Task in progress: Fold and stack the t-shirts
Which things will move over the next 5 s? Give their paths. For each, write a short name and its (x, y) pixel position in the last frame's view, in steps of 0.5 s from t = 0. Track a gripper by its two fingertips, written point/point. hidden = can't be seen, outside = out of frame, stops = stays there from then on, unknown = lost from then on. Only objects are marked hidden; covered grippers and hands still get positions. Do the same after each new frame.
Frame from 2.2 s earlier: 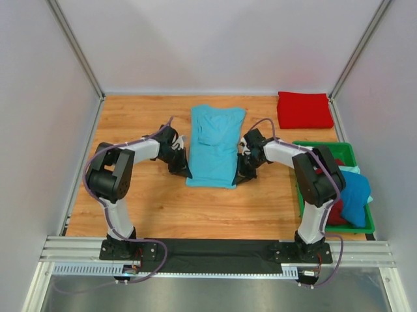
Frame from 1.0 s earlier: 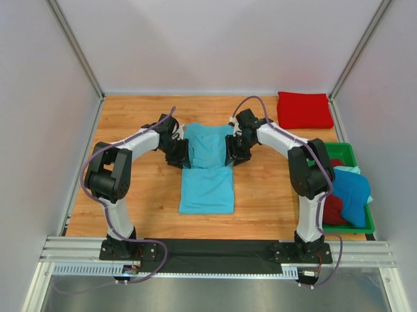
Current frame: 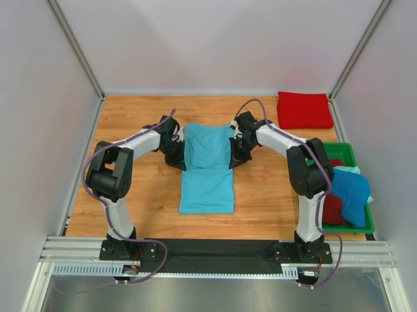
turquoise t-shirt: (208, 169) (208, 168) (208, 168) (208, 168) (208, 168) (208, 169) (209, 178) (209, 182) (211, 166) (214, 156) (214, 150)
robot's left gripper: (186, 169)/(186, 169) (181, 160)/(187, 159) (170, 190)/(179, 188) (174, 214)/(186, 204) (179, 214)/(187, 204) (183, 209)/(183, 209) (176, 220)/(176, 220) (179, 198)/(179, 198) (192, 142)/(192, 142) (201, 133)/(201, 133) (176, 130)/(192, 125)
robot's right gripper: (230, 168)/(230, 168) (232, 167)/(235, 167) (231, 197)/(245, 199) (225, 210)/(232, 216) (226, 206)/(232, 212) (228, 209)/(228, 209) (228, 228)/(228, 228) (234, 201)/(234, 201) (235, 160)/(235, 160) (241, 153)/(241, 153) (255, 125)/(264, 130)

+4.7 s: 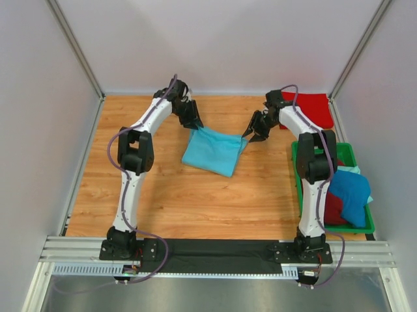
turquoise t-shirt: (214, 150) (214, 150) (212, 150) (210, 150) (222, 145) (258, 130) (284, 108) (288, 98) (290, 104) (299, 110) (301, 109)
robot's left gripper: (198, 128)/(203, 126) (175, 121)/(188, 118) (173, 162)/(186, 160) (168, 172)/(181, 170) (167, 171)/(180, 170) (169, 187)/(181, 185) (169, 186)/(182, 183) (169, 185)/(182, 182) (170, 186)/(182, 183) (170, 188)/(183, 185) (172, 193)/(185, 189)
robot's right gripper: (244, 137)/(249, 141) (245, 134)/(258, 140) (237, 144)/(250, 150) (230, 143)/(238, 147) (237, 140)/(237, 140) (272, 115)/(272, 115) (293, 85)/(293, 85) (295, 79)/(295, 79) (300, 84)/(300, 83) (313, 93)/(313, 93) (318, 92)/(318, 92)

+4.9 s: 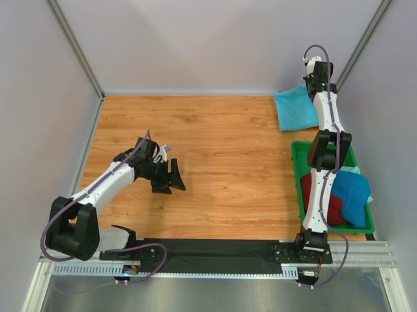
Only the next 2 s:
robot's left gripper: (172, 192)/(185, 189) (174, 195)/(187, 192) (174, 198)/(188, 195) (175, 190)/(188, 187) (175, 204)/(185, 199)
robot's right gripper: (318, 92)/(318, 92) (323, 92)/(323, 92) (320, 94)/(340, 90) (279, 79)/(303, 76) (239, 171)/(261, 172)

